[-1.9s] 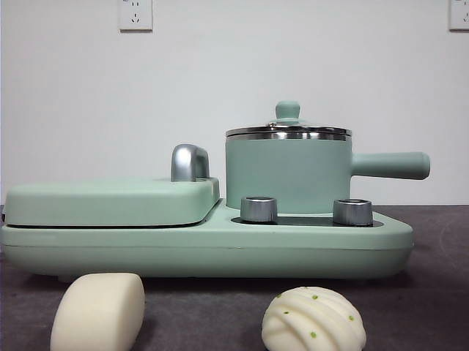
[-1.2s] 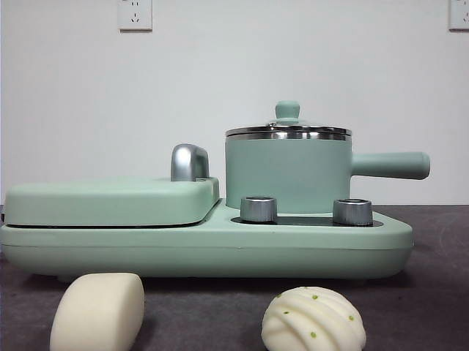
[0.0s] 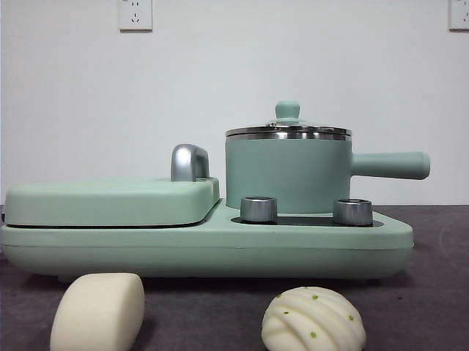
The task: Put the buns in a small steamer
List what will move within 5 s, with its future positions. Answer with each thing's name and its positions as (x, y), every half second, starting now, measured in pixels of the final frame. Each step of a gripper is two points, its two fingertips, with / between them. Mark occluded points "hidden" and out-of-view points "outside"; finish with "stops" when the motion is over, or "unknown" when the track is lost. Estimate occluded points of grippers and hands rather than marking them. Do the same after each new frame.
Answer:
left gripper: outside outside outside outside outside (155, 7)/(181, 1) (241, 45)/(266, 29) (277, 85)/(302, 73) (280, 104)/(304, 95) (282, 118)/(307, 112) (290, 118)/(305, 115)

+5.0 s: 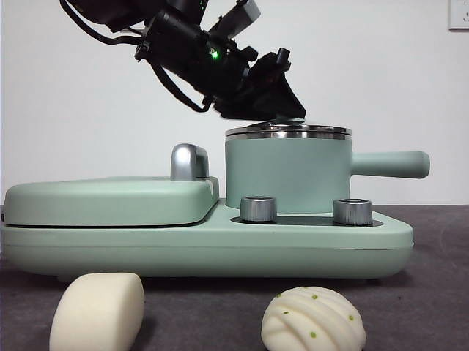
glass lid with green knob: (289, 125) (289, 124) (263, 85) (183, 63) (104, 43) (60, 28) (52, 17) (45, 19) (35, 19) (36, 18) (38, 16)
plain white bun: (97, 316) (97, 316) (97, 316) (97, 316) (97, 316) (97, 316) (97, 316) (97, 316) (105, 317) (163, 173) (246, 87)
left gripper: (289, 118)/(305, 115) (292, 116)/(305, 113) (267, 72)/(281, 69) (189, 53)/(208, 49) (111, 36)/(135, 30) (64, 17)/(90, 12) (56, 7)/(81, 2) (49, 8)/(74, 4) (41, 11)/(66, 6) stops
right gripper: outside outside outside outside outside (251, 35)/(282, 51) (115, 143)/(163, 150) (64, 291)/(121, 265) (97, 327)/(121, 307) (162, 164)/(182, 164) (240, 80)/(265, 88)

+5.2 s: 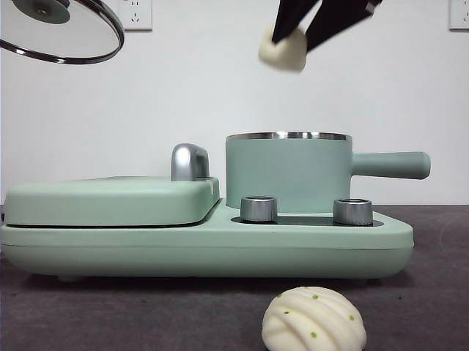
plain white bun: (283, 49) (266, 130) hidden hidden hidden hidden hidden hidden hidden hidden hidden
swirled bun with green specks: (314, 324) (314, 324) (314, 324) (314, 324) (314, 324) (314, 324) (314, 324) (314, 324) (312, 322) (360, 141) (349, 16)
right gripper: (275, 42)/(302, 53) (257, 131)/(285, 134) (257, 153)/(283, 154) (257, 86)/(292, 97) (273, 24)/(309, 44) (322, 47)/(354, 72) (322, 175)/(342, 176) (302, 284)/(326, 265) (314, 350)/(326, 320) (356, 163)/(374, 154) (337, 23)/(362, 38)

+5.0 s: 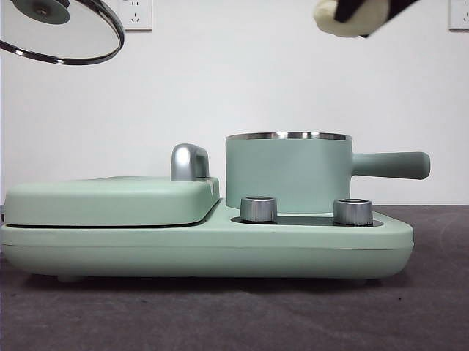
glass lid with green knob: (39, 15) (38, 16) (38, 16) (38, 17) (37, 18) (80, 27) (157, 45) (246, 71) (279, 91) (288, 108) (289, 121)
swirled bun with green specks: (351, 13) (309, 77) (298, 130) hidden hidden hidden hidden hidden hidden hidden hidden
left gripper: (44, 7)/(69, 3) (43, 8)/(68, 4) (43, 8)/(68, 4) (43, 9)/(68, 5) (42, 10)/(67, 5) (86, 17)/(109, 13) (161, 33)/(181, 28) (247, 57)/(263, 52) (281, 79)/(295, 75) (292, 97)/(305, 93) (292, 112)/(305, 109)
right gripper: (339, 20)/(364, 36) (299, 88)/(322, 93) (287, 139)/(311, 141) (275, 106)/(310, 116) (284, 7)/(320, 23) outside outside outside outside outside outside

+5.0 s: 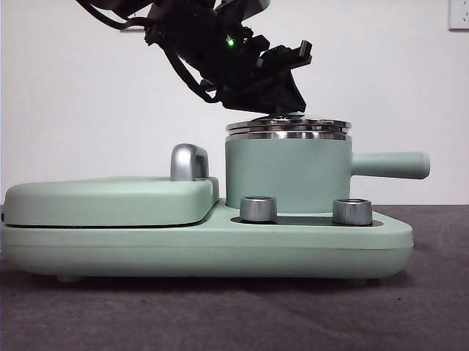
left gripper: (292, 112)/(305, 109) (292, 116)/(305, 113) (288, 119)/(306, 115) (267, 97)/(300, 88) (197, 41)/(235, 21) (104, 19)/(148, 4) (42, 51)/(86, 27) (30, 69)/(69, 47) (38, 65)/(46, 59) (31, 60)/(37, 54) (0, 53)/(1, 48)
right gripper: outside outside outside outside outside outside (375, 42)/(416, 67) (372, 43)/(407, 65) (386, 49)/(392, 55) stops

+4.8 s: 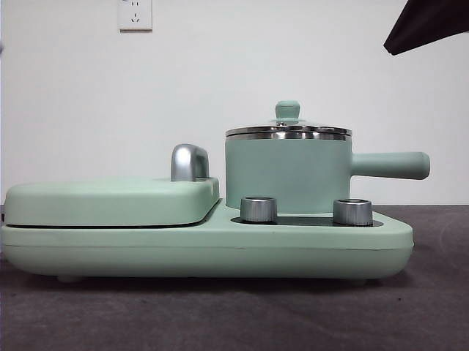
right gripper: (385, 48)/(391, 53) (385, 48)/(391, 53) (385, 46)/(391, 53) (385, 46)/(391, 53) (417, 25)/(422, 31) outside outside outside outside outside outside

